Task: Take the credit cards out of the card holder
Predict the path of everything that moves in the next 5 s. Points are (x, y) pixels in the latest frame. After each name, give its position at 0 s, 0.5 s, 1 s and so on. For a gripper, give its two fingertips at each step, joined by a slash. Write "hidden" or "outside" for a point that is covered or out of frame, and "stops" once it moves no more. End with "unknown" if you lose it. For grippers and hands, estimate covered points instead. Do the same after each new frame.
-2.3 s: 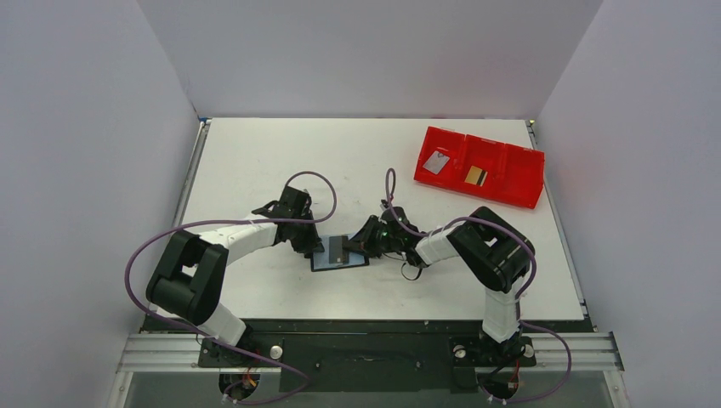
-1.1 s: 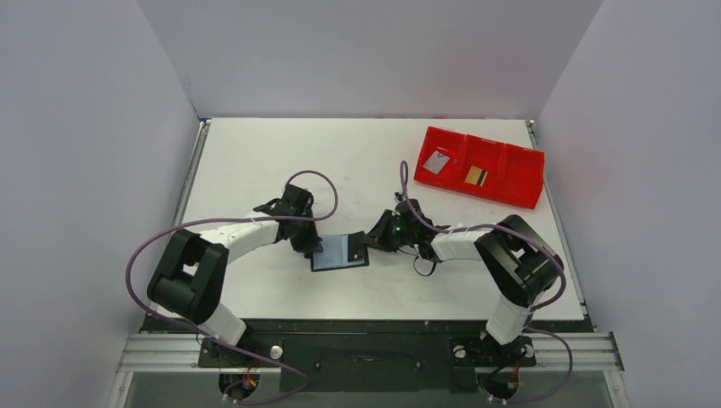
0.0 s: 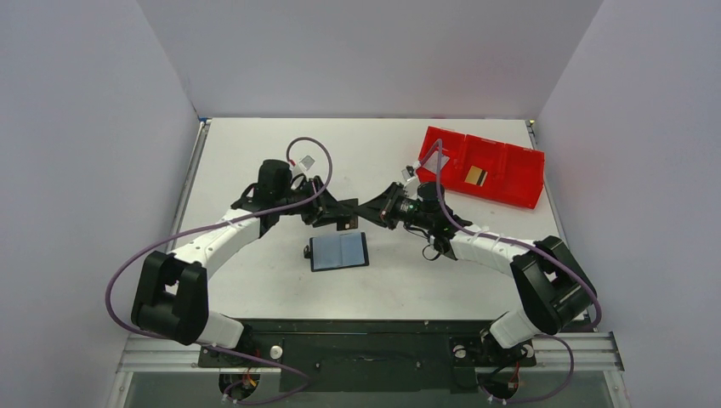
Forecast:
black credit card: (347, 214) (353, 211) (356, 210) (358, 210) (357, 208) (374, 202) (423, 192) (473, 183) (499, 177) (524, 172) (515, 178)
robot's left gripper: (345, 217)/(349, 213) (351, 214)/(351, 214) (354, 209)/(354, 209) (357, 208)/(357, 208) (354, 204)/(354, 204) (354, 208)/(355, 205) (337, 208)/(345, 202) (321, 224)/(334, 219) stops
robot's right gripper: (355, 209)/(355, 209) (352, 207)/(355, 213) (353, 210)/(353, 211) (356, 210)/(356, 211) (357, 213)/(358, 215) (358, 215)/(358, 215) (385, 210)/(385, 210) (466, 189)/(466, 189) (527, 181)/(527, 181) (528, 169)/(528, 169) (522, 168)/(522, 169)

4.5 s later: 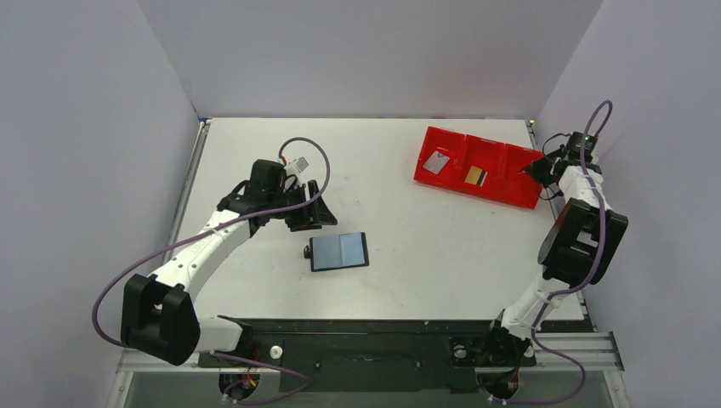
black credit card: (526, 171) (514, 178) stops
robot's left gripper: (323, 225)/(335, 221) (322, 225)/(335, 221) (322, 225)/(335, 221) (320, 224)/(333, 221) (306, 232)/(321, 227) (290, 238)/(305, 232) (278, 237)/(294, 230) (277, 239)/(292, 232) (278, 240)/(293, 233) (287, 243)/(302, 236) (310, 247)/(320, 242)
robot's right gripper: (527, 168)/(527, 168) (521, 168)/(522, 169) (520, 162)/(526, 172) (508, 153)/(519, 168) (451, 174)/(465, 186) (373, 205)/(389, 210) (325, 236)/(341, 237) (324, 248)/(339, 248) (330, 248)/(335, 248) (334, 248)/(334, 248) (329, 246)/(329, 246)

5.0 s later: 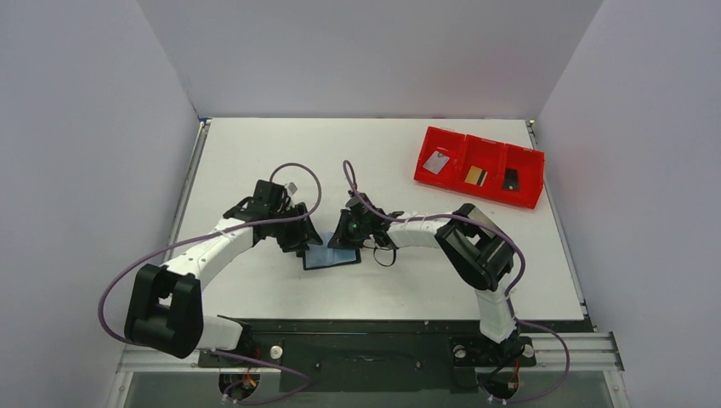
robot's left gripper: (310, 247)/(320, 242) (318, 249)/(325, 246) (326, 250)/(326, 250) (331, 252)/(331, 252) (346, 247)/(346, 247) (354, 250)/(360, 249) (343, 238)/(356, 234) (303, 238)/(316, 231) (295, 243)/(309, 236) (297, 246)/(311, 239) (301, 247)/(315, 240)
robot's right gripper: (329, 246)/(329, 246) (328, 246)/(328, 246) (329, 246)/(329, 246) (337, 244)/(349, 248) (352, 235)/(364, 239) (370, 234)/(382, 239) (367, 234)/(380, 238) (332, 241)/(345, 242) (327, 249)/(339, 249) (332, 248)/(334, 248) (336, 248)/(336, 248)

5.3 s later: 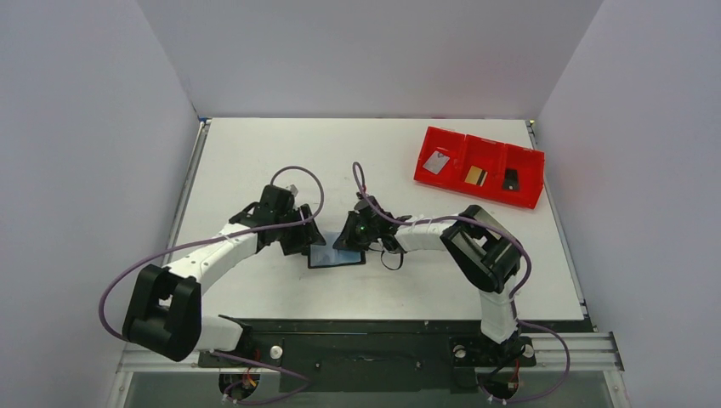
black card holder with blue sleeves: (336, 249) (336, 249) (336, 249) (336, 249) (337, 250) (341, 253) (341, 255) (344, 259) stops
robot's left gripper: (310, 248)/(324, 242) (319, 248)/(331, 244) (322, 248)/(333, 244) (323, 244)/(332, 242) (329, 245)/(329, 245) (335, 247)/(335, 247) (346, 247)/(350, 246) (352, 253)/(365, 251) (356, 254)/(371, 251) (344, 247)/(360, 243) (318, 242)/(334, 236)
robot's right gripper: (334, 247)/(334, 247) (334, 247)/(334, 247) (334, 247)/(334, 247) (334, 247)/(334, 247) (334, 244)/(338, 245) (350, 225)/(361, 229) (363, 232)/(375, 236) (373, 230)/(385, 235) (377, 232)/(388, 236) (376, 232)/(387, 236) (343, 253)/(345, 253)

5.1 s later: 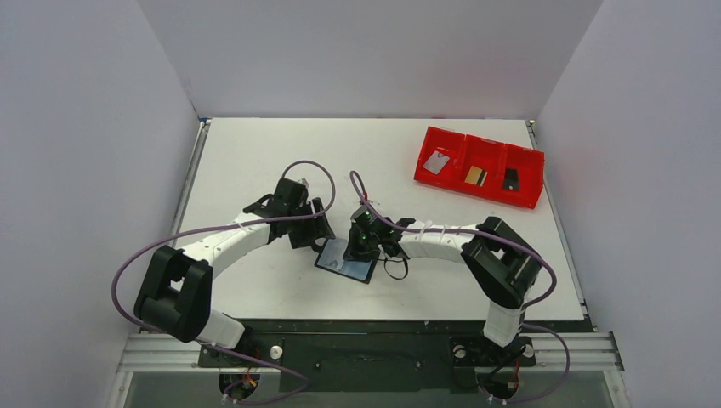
black card holder with blue sleeves: (347, 260) (348, 258) (348, 257) (349, 256) (352, 252) (359, 248) stops
silver credit card: (337, 256) (337, 254) (337, 253) (339, 252) (344, 250) (351, 248) (353, 247) (354, 247) stops
robot's left gripper: (317, 242)/(333, 236) (318, 245)/(332, 239) (328, 249)/(333, 247) (327, 249)/(331, 249) (334, 249)/(336, 248) (340, 248)/(341, 247) stops
robot's right gripper: (344, 257)/(346, 257) (348, 250)/(351, 250) (349, 245)/(353, 246) (349, 244)/(353, 245) (346, 235)/(350, 237) (352, 233)/(360, 236) (359, 238)/(361, 240) (359, 242)/(360, 243) (359, 243)/(360, 244) (360, 244)/(360, 244) (365, 242)/(365, 242)

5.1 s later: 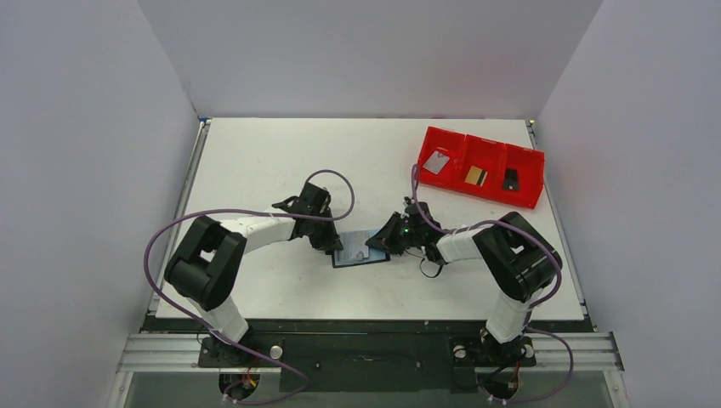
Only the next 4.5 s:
silver credit card: (359, 246) (367, 245) (373, 243) (374, 233) (370, 216) (366, 211) (367, 207) (368, 201) (373, 201) (395, 198)
robot's left gripper: (342, 248)/(342, 248) (342, 247)/(342, 247) (341, 246)/(341, 246) (343, 223)/(353, 220) (352, 219)/(361, 213) (361, 209)/(366, 204) (365, 204)/(365, 204) (366, 195)/(366, 195) (367, 197)/(367, 194) (348, 202)/(356, 195)
robot's right gripper: (367, 242)/(367, 242) (376, 242)/(376, 242) (382, 240)/(382, 240) (382, 231)/(382, 231) (378, 213)/(378, 213) (375, 208)/(375, 208) (373, 203)/(376, 211) (367, 204)/(368, 208) (368, 207)/(368, 207) (389, 207)/(389, 207)

